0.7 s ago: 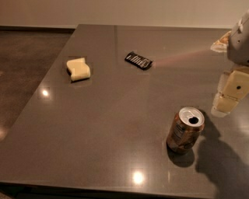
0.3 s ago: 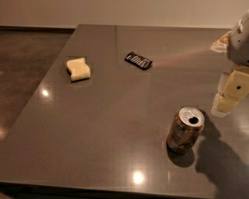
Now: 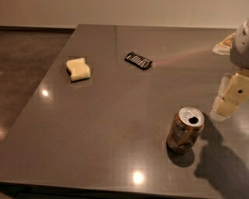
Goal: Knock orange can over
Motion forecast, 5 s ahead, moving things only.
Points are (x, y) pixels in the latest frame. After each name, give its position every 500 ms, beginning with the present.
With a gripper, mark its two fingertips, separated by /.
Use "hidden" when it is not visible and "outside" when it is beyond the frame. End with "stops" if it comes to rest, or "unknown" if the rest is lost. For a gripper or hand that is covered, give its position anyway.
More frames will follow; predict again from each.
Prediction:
orange soda can: (185, 130) (185, 130) (185, 130) (185, 130) (185, 130) (185, 130) (184, 128) (192, 116) (195, 104) (195, 95) (195, 93)
robot gripper: (216, 117)/(214, 50) (210, 126)/(212, 57) (201, 136)/(206, 68) (193, 145)/(199, 79) (188, 152)/(192, 87) (183, 152)/(186, 95) (176, 138)/(178, 108) (182, 123)/(186, 97) (186, 110)/(189, 85) (188, 102)/(189, 78) (187, 101)/(188, 77)

